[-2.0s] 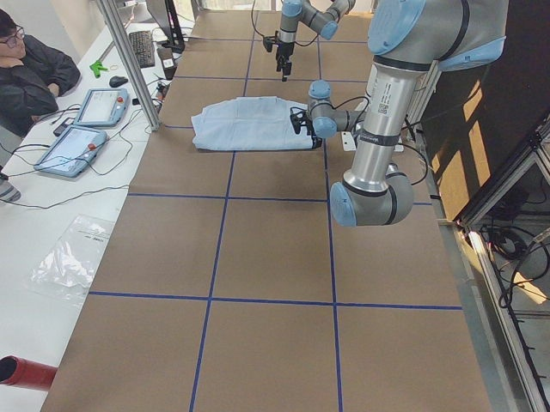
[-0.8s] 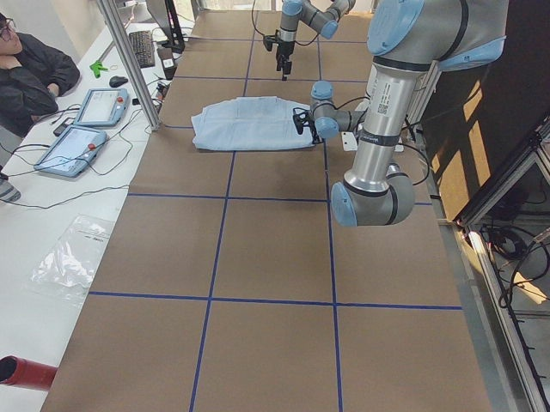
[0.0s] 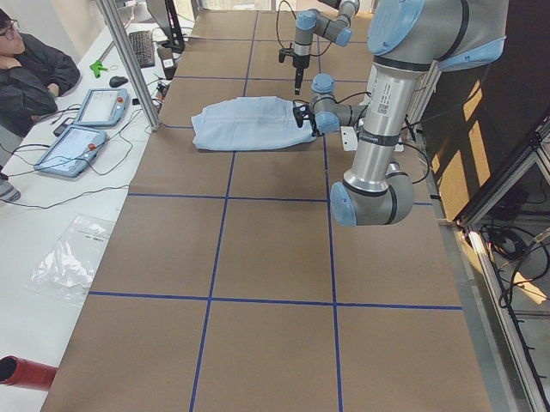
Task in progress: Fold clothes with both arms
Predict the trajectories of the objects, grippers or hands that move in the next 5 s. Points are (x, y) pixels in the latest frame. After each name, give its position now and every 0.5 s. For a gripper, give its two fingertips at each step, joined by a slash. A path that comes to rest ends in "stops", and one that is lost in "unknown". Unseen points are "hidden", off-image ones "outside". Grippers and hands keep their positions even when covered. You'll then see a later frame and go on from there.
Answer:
light blue shirt: (253, 124) (253, 124) (253, 124) (253, 124) (253, 124) (253, 124) (254, 124) (258, 124) (263, 124) (268, 124) (271, 125)
robot's left gripper: (314, 136)/(314, 136) (314, 135)/(313, 135) (313, 135)/(313, 135) (313, 135)/(313, 135) (313, 135)/(313, 135) (313, 135)/(313, 135) (314, 136)/(313, 136) (314, 135)/(313, 134) (316, 129)/(316, 129) (328, 119)/(328, 118) (346, 108)/(346, 108)
robot's right gripper: (296, 93)/(297, 85) (303, 105)/(310, 96) (303, 113)/(312, 105) (310, 117)/(320, 108) (312, 118)/(321, 109) (313, 118)/(319, 112) (313, 116)/(316, 114) (313, 113)/(313, 113) (315, 109)/(315, 109) (330, 101)/(330, 101) (340, 86)/(340, 86)

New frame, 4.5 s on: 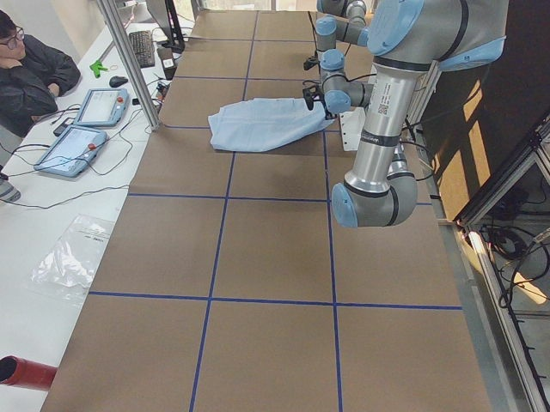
robot's left gripper: (328, 119)/(328, 118) (346, 108)/(346, 108) (343, 103)/(343, 102) (304, 108)/(304, 107) (267, 122)/(267, 122) (254, 130)/(254, 130) (250, 135)/(250, 134) (249, 139)/(246, 130) (238, 148)/(233, 129) (222, 173)/(222, 152) (194, 219)/(203, 197)
robot's right gripper: (330, 101)/(330, 101) (340, 86)/(340, 86) (328, 81)/(328, 81) (303, 82)/(304, 82) (278, 91)/(278, 91) (257, 103)/(257, 103) (251, 109)/(251, 109) (245, 109)/(250, 106) (239, 103)/(247, 98) (231, 72)/(233, 64) (239, 35)/(237, 25)

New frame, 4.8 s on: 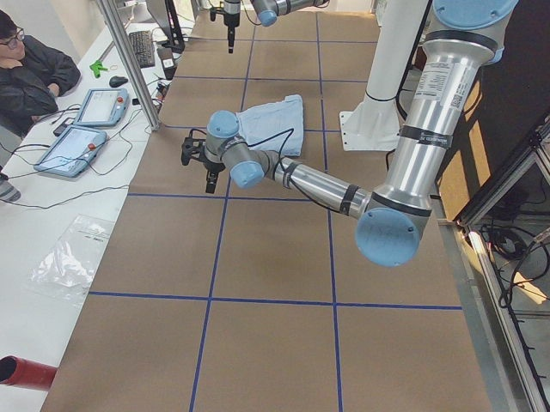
robot's left gripper: (206, 195)/(211, 173) (186, 249)/(199, 225) (203, 292)/(216, 264) (222, 311)/(232, 281) (231, 307)/(239, 276) (245, 295)/(250, 264) (248, 295)/(251, 265) (247, 295)/(251, 264) (247, 295)/(251, 264) (245, 292)/(249, 261) (244, 290)/(249, 260)
robot's right gripper: (233, 50)/(232, 41) (249, 20)/(245, 11) (262, 14)/(259, 7) (264, 16)/(262, 10) (265, 12)/(263, 5) (266, 8)/(265, 1) (266, 9)/(268, 3) (270, 8)/(272, 1) stops

